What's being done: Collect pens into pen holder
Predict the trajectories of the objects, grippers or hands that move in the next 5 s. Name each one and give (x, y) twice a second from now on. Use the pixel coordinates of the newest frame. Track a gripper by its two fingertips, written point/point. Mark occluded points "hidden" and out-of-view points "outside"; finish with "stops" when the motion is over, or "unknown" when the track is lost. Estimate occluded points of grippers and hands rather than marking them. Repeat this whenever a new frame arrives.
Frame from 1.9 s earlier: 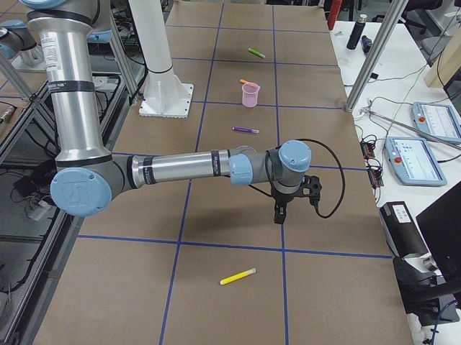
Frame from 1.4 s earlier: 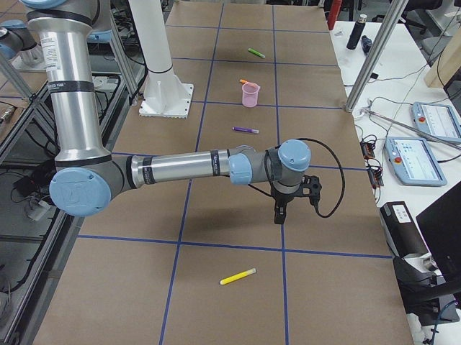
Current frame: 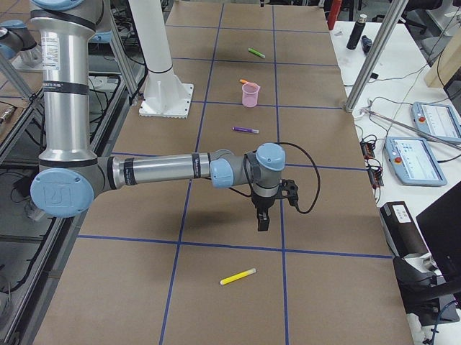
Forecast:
robot's right gripper: (257, 210)/(260, 231) (244, 235)/(251, 254) (241, 252)/(248, 270) (236, 253)/(241, 273) (238, 256)/(243, 275) (238, 260)/(243, 279) (239, 263)/(243, 281) (238, 267)/(242, 283) (237, 269)/(240, 284) stops

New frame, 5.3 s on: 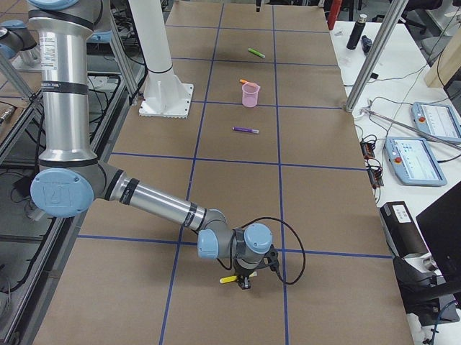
yellow pen: (238, 277) (256, 250) (273, 222) (284, 185) (276, 129) (266, 104) (254, 88) stops
robot's right gripper: (237, 275)/(238, 280) (246, 266)/(247, 270) (268, 237)/(269, 241) (286, 182)/(286, 185) (277, 127)/(276, 131) (266, 100)/(266, 103) (255, 88)/(255, 91) (254, 84)/(254, 87) stops

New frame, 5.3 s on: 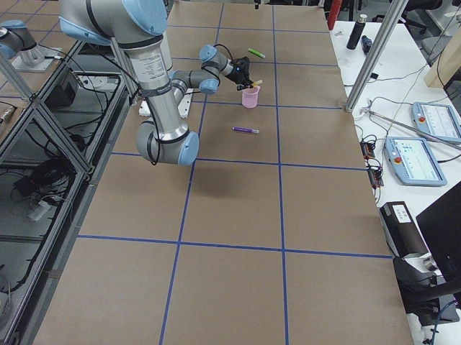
robot's left gripper: (259, 6)/(257, 11) (259, 6)/(256, 11) (261, 9)/(259, 13) (260, 21)/(256, 26) (260, 32)/(253, 36) (263, 43)/(257, 46) (263, 48)/(257, 51) (263, 51)/(257, 53) (262, 52)/(257, 54) stops
robot's right gripper: (252, 85)/(252, 88) (253, 79)/(251, 91) (258, 75)/(256, 91) (267, 100)/(265, 117) (267, 131)/(265, 148) (262, 147)/(261, 164) (260, 151)/(260, 168) stops

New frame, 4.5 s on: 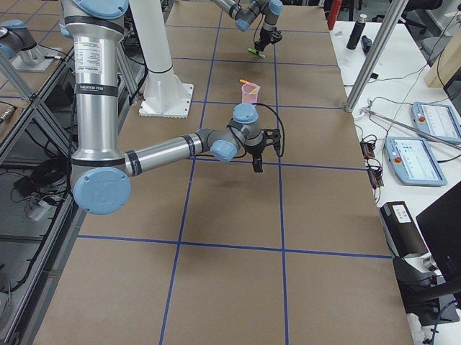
green pen: (256, 53) (256, 53) (258, 52) (260, 51) (263, 51) (267, 56) (268, 64) (268, 71) (262, 76) (257, 82) (253, 90)
robot's left gripper: (261, 53)/(257, 55) (260, 54)/(256, 56) (259, 54)/(257, 55) (259, 54)/(258, 54) (265, 52)/(263, 53) (269, 57)/(268, 58) (271, 67)/(270, 68) (270, 71)/(269, 73) (264, 77)/(263, 78) (260, 80)/(259, 81) (259, 80)/(257, 83)

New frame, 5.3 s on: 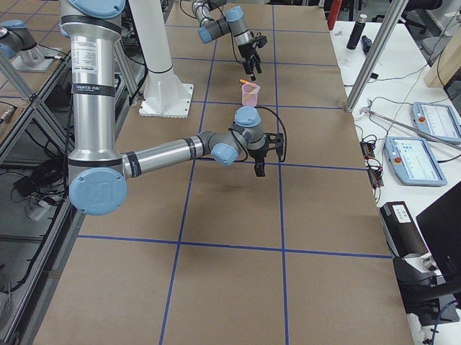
purple pen: hidden hidden hidden (246, 130) (246, 130) (246, 130) (246, 129) (246, 129) (246, 126) (253, 111) (260, 96)
robot's left gripper: (260, 75)/(255, 81) (267, 59)/(263, 65) (270, 37)/(266, 43) (270, 35)/(266, 41) stops
robot's right gripper: (264, 157)/(263, 175) (270, 143)/(267, 161) (263, 124)/(258, 139) (255, 118)/(250, 132) (251, 122)/(248, 134) (254, 123)/(251, 133) (252, 126)/(250, 133) (250, 128)/(249, 133) (250, 128)/(249, 130) (258, 114)/(258, 116) (267, 95)/(266, 98)

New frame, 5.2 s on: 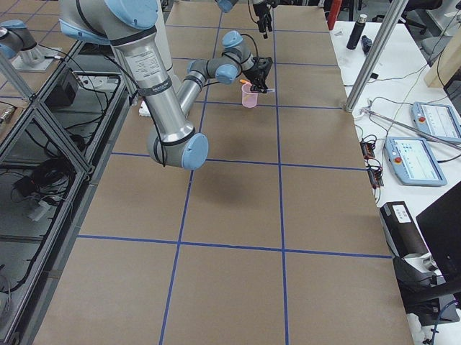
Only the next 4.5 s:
purple pen: (262, 91) (260, 88) (258, 85) (254, 90) (251, 93) hidden hidden hidden hidden hidden
robot's left gripper: (271, 33)/(266, 40) (271, 34)/(266, 41) (271, 34)/(266, 41) (270, 35)/(266, 41) (271, 36)/(266, 42) (269, 47)/(265, 54) (259, 64)/(255, 71) (256, 73)/(251, 79) (257, 79)/(252, 85) (255, 82)/(250, 87)
robot's right gripper: (266, 91)/(265, 93) (260, 85)/(259, 88) (261, 84)/(260, 86) (259, 84)/(258, 86) (258, 80)/(255, 88) (258, 80)/(254, 94) (263, 107)/(260, 120) (264, 129)/(262, 144) (263, 140)/(262, 155) (263, 141)/(262, 156)

